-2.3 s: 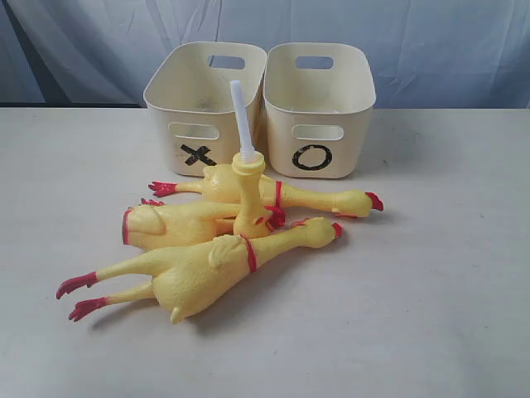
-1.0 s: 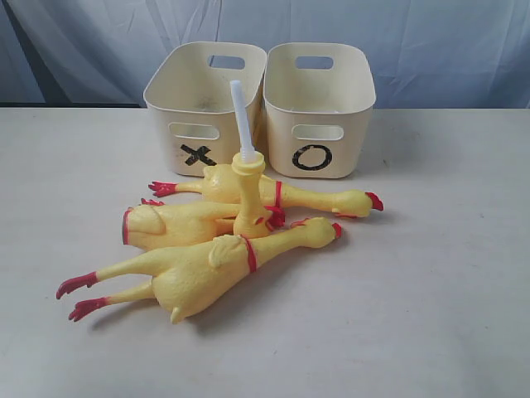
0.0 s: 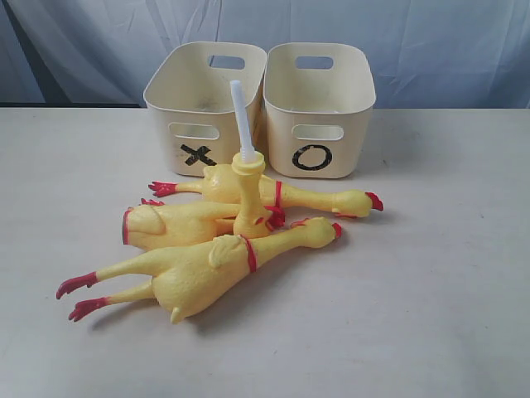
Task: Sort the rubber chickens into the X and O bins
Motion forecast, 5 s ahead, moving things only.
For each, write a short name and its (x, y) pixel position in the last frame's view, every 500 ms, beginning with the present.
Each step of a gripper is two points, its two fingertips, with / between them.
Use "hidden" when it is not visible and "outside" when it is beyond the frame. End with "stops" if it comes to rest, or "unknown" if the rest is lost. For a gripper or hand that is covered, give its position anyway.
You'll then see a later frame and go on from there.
robot's left gripper: outside outside outside outside (32, 131)/(77, 172) (67, 138)/(110, 174) (120, 139)/(155, 177) (187, 151)/(218, 189) (209, 167)/(237, 201) (219, 159)/(246, 192) (238, 157)/(265, 192)

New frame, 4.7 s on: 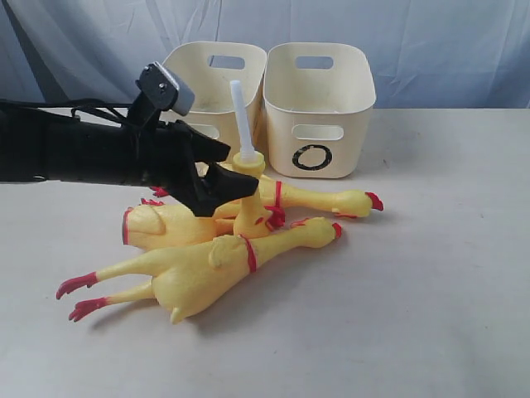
rubber chicken head with white tube: (251, 181) (251, 180) (250, 180) (250, 176) (251, 160) (252, 144) (240, 110) (210, 50) (205, 41) (190, 65) (190, 86)
robot's left gripper: (230, 155)/(257, 189) (241, 160)/(268, 194) (246, 154)/(270, 185) (250, 160)/(265, 178) (261, 162)/(275, 181) (263, 138)/(276, 159) (242, 79)/(259, 104) outside/(226, 10) outside/(226, 12) (188, 23)/(209, 43) (180, 56)/(199, 75)

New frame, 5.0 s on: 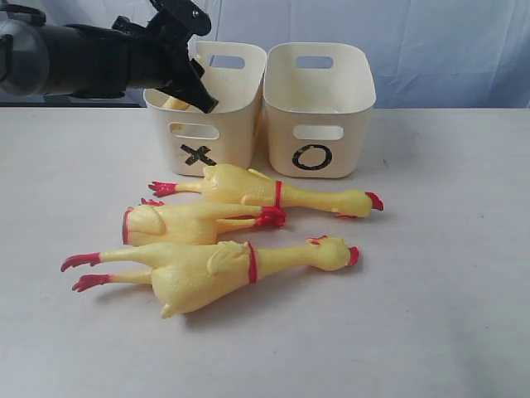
rubber chicken head with white tube: (190, 86) (197, 95) (204, 103) (207, 102) (211, 102) stops
robot's left gripper: (180, 56)/(199, 75) (160, 55)/(191, 79) (157, 53)/(192, 80) outside/(219, 14) outside (174, 27)/(175, 27) (162, 17)/(162, 17) (170, 78)/(170, 79) (191, 180)/(191, 180) (196, 200)/(199, 225) (204, 189)/(216, 225)

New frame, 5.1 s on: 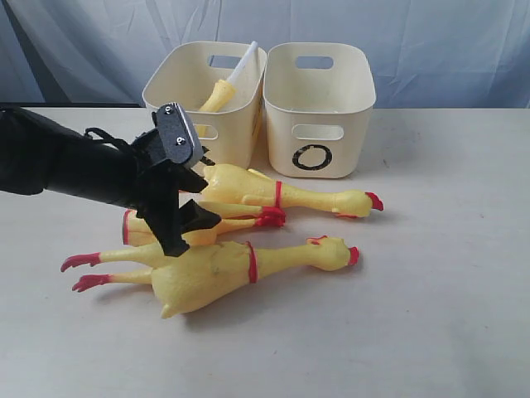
headless rubber chicken body: (190, 223) (192, 223) (193, 224) (195, 222) (191, 187) (168, 91) (180, 52) (187, 44) (187, 24) (201, 36) (201, 60)
robot's left gripper: (204, 190)/(216, 226) (207, 198)/(219, 232) (210, 207)/(216, 224) (212, 206)/(217, 221) (212, 165)/(217, 180) (183, 40)/(195, 50) (200, 2)/(213, 9) (192, 7)/(205, 7) outside outside (198, 16)/(208, 18)

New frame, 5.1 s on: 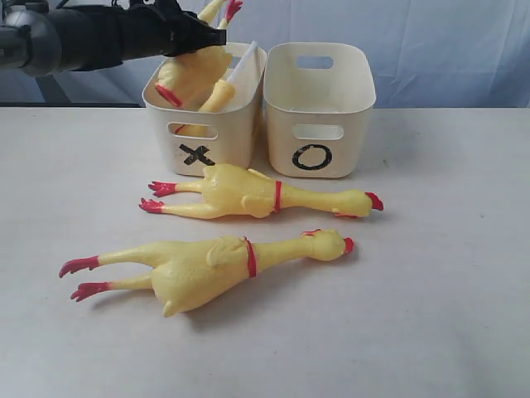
headless rubber chicken body: (200, 66) (210, 86) (215, 103) (217, 109) stops
robot's left gripper: (197, 28)/(206, 29) (198, 50)/(220, 53) (193, 41)/(225, 43) (216, 48)/(218, 49) (177, 83)/(177, 83) (95, 117)/(95, 117) outside outside outside outside outside

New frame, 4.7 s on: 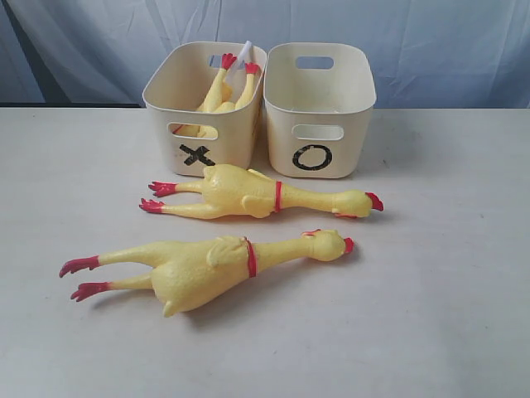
whole yellow rubber chicken: (209, 267) (209, 267) (209, 267) (209, 267) (209, 267) (209, 267) (209, 267) (209, 265) (217, 242) (241, 160) (266, 78)
robot's right gripper: outside outside (490, 145)/(490, 145) (377, 190)/(377, 190) (336, 237)/(340, 199) (295, 274)/(294, 234) (288, 269)/(286, 231) (293, 280)/(289, 243) (294, 269)/(291, 251) (299, 264)/(298, 244) (292, 162)/(302, 141)

